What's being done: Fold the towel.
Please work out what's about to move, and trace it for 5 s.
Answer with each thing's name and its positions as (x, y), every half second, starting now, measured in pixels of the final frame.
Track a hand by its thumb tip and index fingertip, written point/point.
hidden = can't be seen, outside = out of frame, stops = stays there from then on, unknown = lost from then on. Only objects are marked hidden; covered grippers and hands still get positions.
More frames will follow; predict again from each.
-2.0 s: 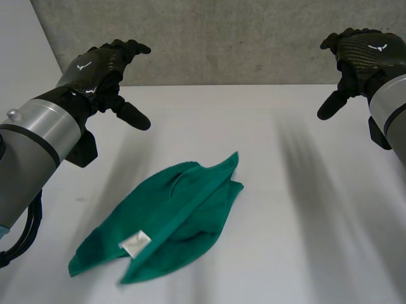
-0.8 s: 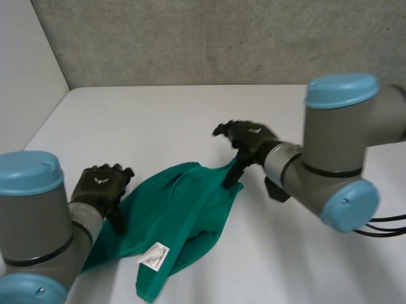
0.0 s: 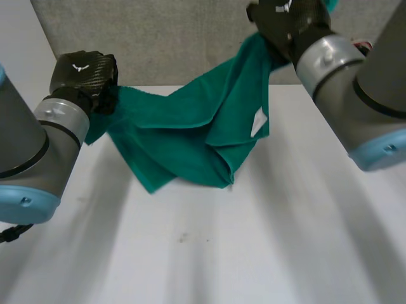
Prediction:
green towel: (193, 122) (217, 184) (197, 176) (166, 158) (183, 159) (211, 165) (213, 170) (216, 167) (218, 181) (211, 67) (209, 128)
left robot hand: (109, 110)/(114, 95) (114, 175)/(121, 160) (111, 134)/(115, 116) (114, 72)/(120, 50) (118, 109)/(123, 89) (125, 167)/(130, 152) (115, 160)/(120, 144) (110, 159)/(115, 144) (101, 195)/(110, 177) (83, 91)/(90, 73) (102, 152)/(108, 137)
right robot hand: (274, 56)/(255, 27) (319, 170)/(291, 114) (305, 188)/(292, 139) (247, 188)/(237, 154) (260, 186)/(252, 154) (292, 186)/(279, 143) (315, 206)/(306, 174) (325, 197)/(322, 181) (379, 209)/(362, 191) (377, 92)/(367, 72) (334, 163)/(324, 145)

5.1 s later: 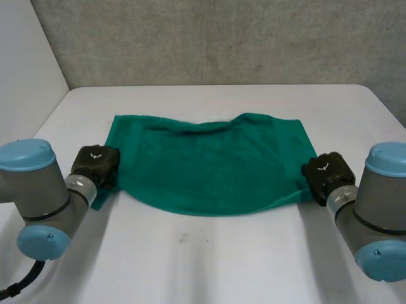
green towel: (209, 163) (209, 163) (211, 165) (214, 163) (214, 169) (215, 176) (215, 180) (214, 177) (214, 175) stops
left robot hand: (111, 187)/(116, 172) (93, 197)/(103, 151) (99, 213)/(109, 180) (105, 192)/(111, 175) (103, 192)/(110, 174) (101, 192)/(109, 174) (99, 190)/(108, 170) (101, 176)/(111, 155) (111, 174)/(121, 150) (119, 187)/(132, 154) (112, 198)/(129, 153)
right robot hand: (320, 203)/(309, 185) (332, 203)/(322, 181) (329, 210)/(318, 189) (325, 215)/(315, 195) (329, 199)/(318, 180) (332, 182)/(320, 164) (334, 167)/(322, 148) (332, 162)/(321, 128) (329, 176)/(317, 133) (330, 201)/(315, 159) (343, 193)/(331, 163)

